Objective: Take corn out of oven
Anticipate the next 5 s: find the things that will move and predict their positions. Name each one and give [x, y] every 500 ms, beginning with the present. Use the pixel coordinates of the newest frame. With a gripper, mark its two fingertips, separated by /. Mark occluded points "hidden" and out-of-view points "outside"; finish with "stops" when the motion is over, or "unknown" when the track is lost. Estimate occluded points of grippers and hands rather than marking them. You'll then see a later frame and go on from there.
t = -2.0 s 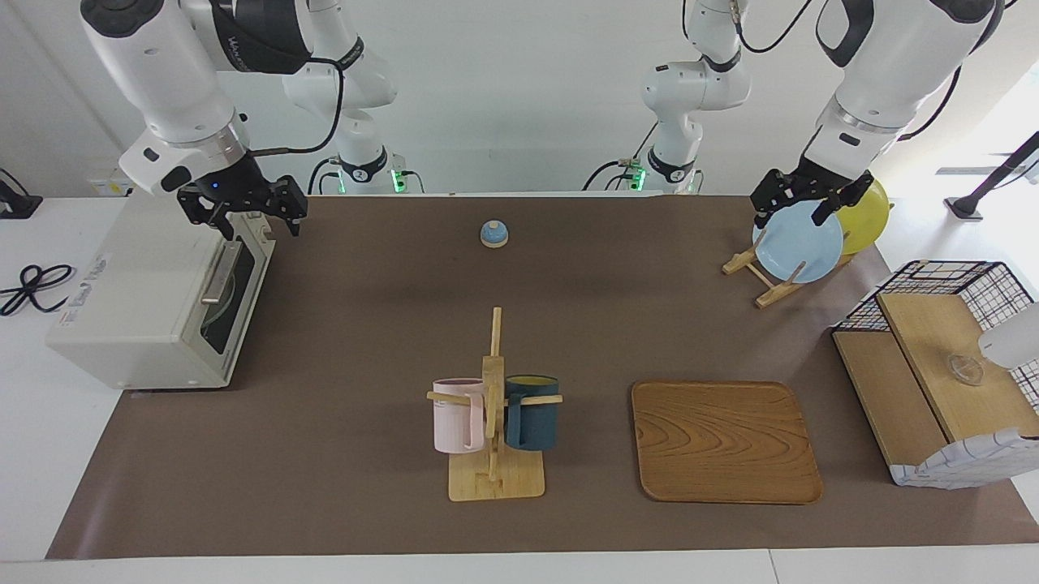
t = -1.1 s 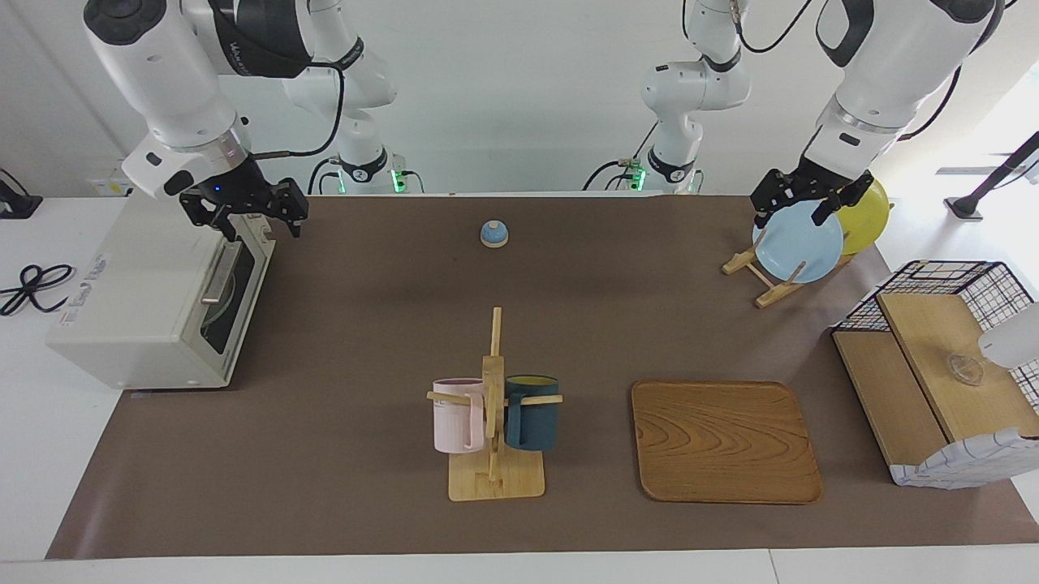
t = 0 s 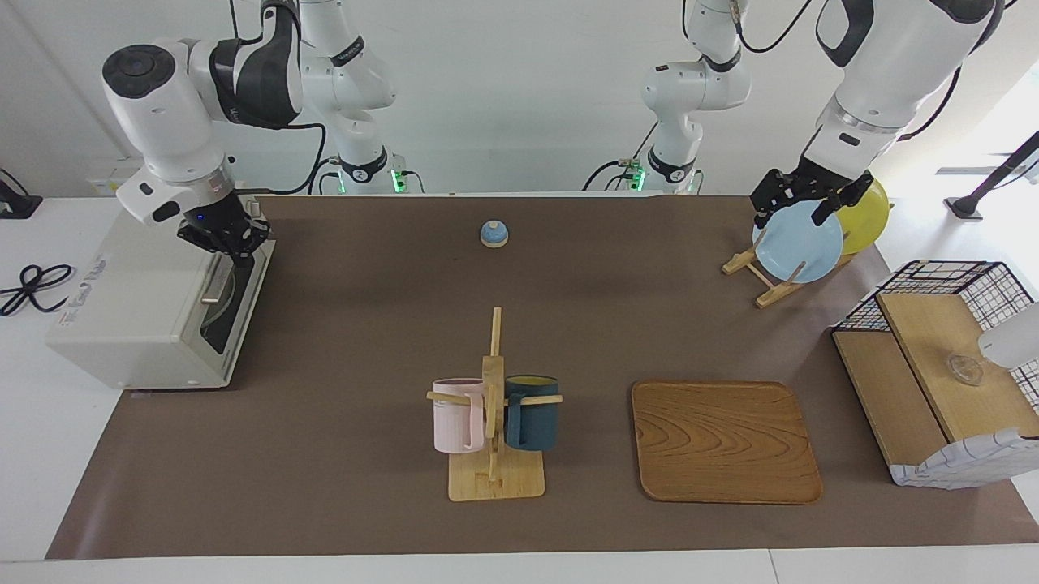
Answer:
toaster oven door: [237, 297] [237, 297] [237, 297] [245, 297] [253, 298] [262, 300] [275, 308] [284, 315] stops
pale green plate: hidden hidden hidden hidden hidden [209, 294] [219, 295] [228, 296] stops
yellow corn cob: hidden hidden hidden hidden hidden [206, 291] [217, 292] [226, 293] stops
robot's right gripper: [237, 263]/[238, 263] [221, 266]/[222, 266] [221, 267]/[221, 267] [223, 268]/[223, 268] [252, 273]/[252, 273] [295, 291]/[295, 291] [322, 315]/[322, 315] [328, 321]/[328, 321] [333, 326]/[334, 326] [375, 317]/[376, 317] [296, 298]/[322, 299]

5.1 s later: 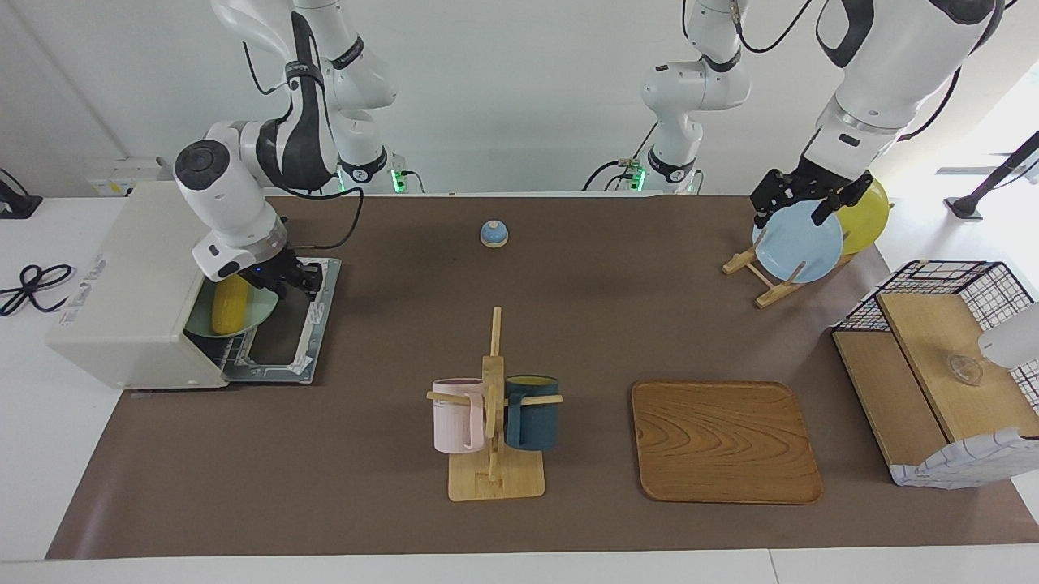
pale green plate: [232, 297] [232, 297] [232, 297] [228, 297] [240, 294] [274, 300] [416, 300] [485, 315] [504, 315] stops
yellow corn cob: [231, 294] [231, 294] [231, 294] [226, 294] [237, 294] [272, 298] [409, 298] [479, 312] [503, 313] [510, 312] [513, 311]
robot's left gripper: [763, 224]/[817, 219] [763, 224]/[817, 219] [768, 225]/[822, 220] [782, 227]/[835, 221] [779, 228]/[833, 222] [778, 229]/[832, 224] [771, 233]/[826, 229] [764, 235]/[819, 232] [746, 232]/[802, 233] [730, 231]/[785, 234] [655, 245]/[706, 259]
robot's right gripper: [286, 296]/[313, 298] [252, 285]/[279, 288] [263, 288]/[286, 291] [266, 291]/[279, 292] [284, 292]/[286, 292] [371, 285]/[372, 285] [457, 292]/[458, 292] [528, 312]/[529, 312] [546, 307]/[558, 308] [504, 281]/[520, 283] [388, 262]/[388, 262]

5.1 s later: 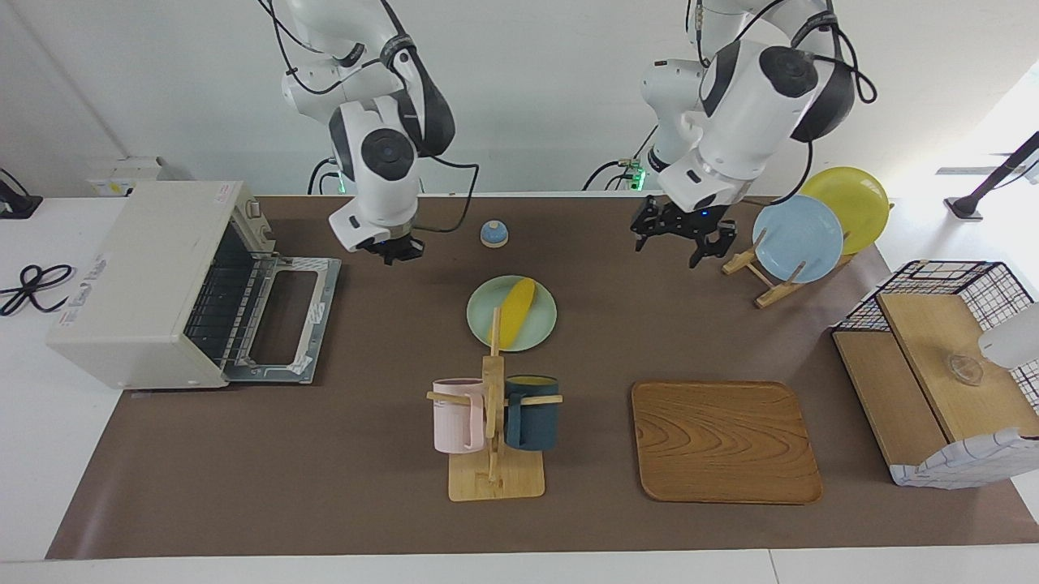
toaster oven door: [286, 320] [286, 320] [286, 320] [286, 320] [284, 318] [263, 302] [238, 297] stops
yellow corn cob: [513, 311] [513, 311] [513, 311] [513, 311] [513, 312] [513, 315] [547, 324] [665, 357] [696, 409] [709, 435] [712, 440]
robot's left gripper: [641, 249]/[691, 264] [544, 282]/[586, 302] [495, 295]/[534, 315] [493, 307]/[531, 325] [491, 306]/[529, 324] [501, 314]/[524, 323] [525, 316]/[551, 324] [645, 355]/[673, 356] [690, 423]/[716, 421] [702, 446]/[728, 443] [714, 431]/[761, 430]
robot's right gripper: [375, 265]/[376, 265] [330, 285]/[330, 285] [339, 292]/[340, 292] [337, 294]/[337, 294] [336, 293]/[336, 293] [301, 274]/[301, 274] [225, 253]/[225, 253] [224, 247]/[224, 247] [260, 241]/[261, 241] [326, 238]/[332, 238] [304, 236]/[341, 235]

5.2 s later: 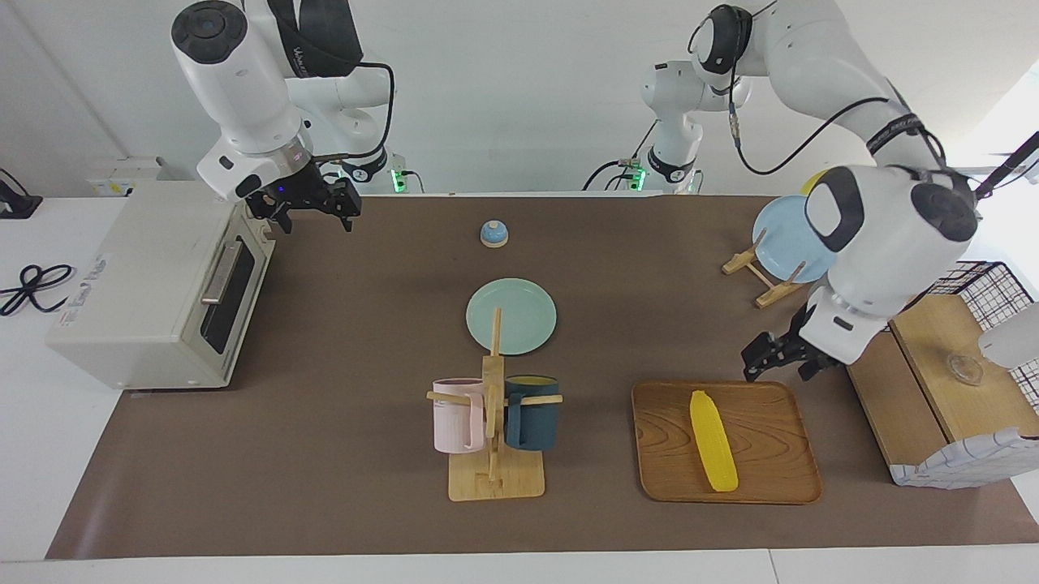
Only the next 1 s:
robot's left gripper: [740, 398]/[790, 396] [787, 255]/[843, 252] [771, 194]/[824, 190]
robot's right gripper: [292, 230]/[345, 229] [283, 221]/[340, 220] [250, 221]/[307, 221]

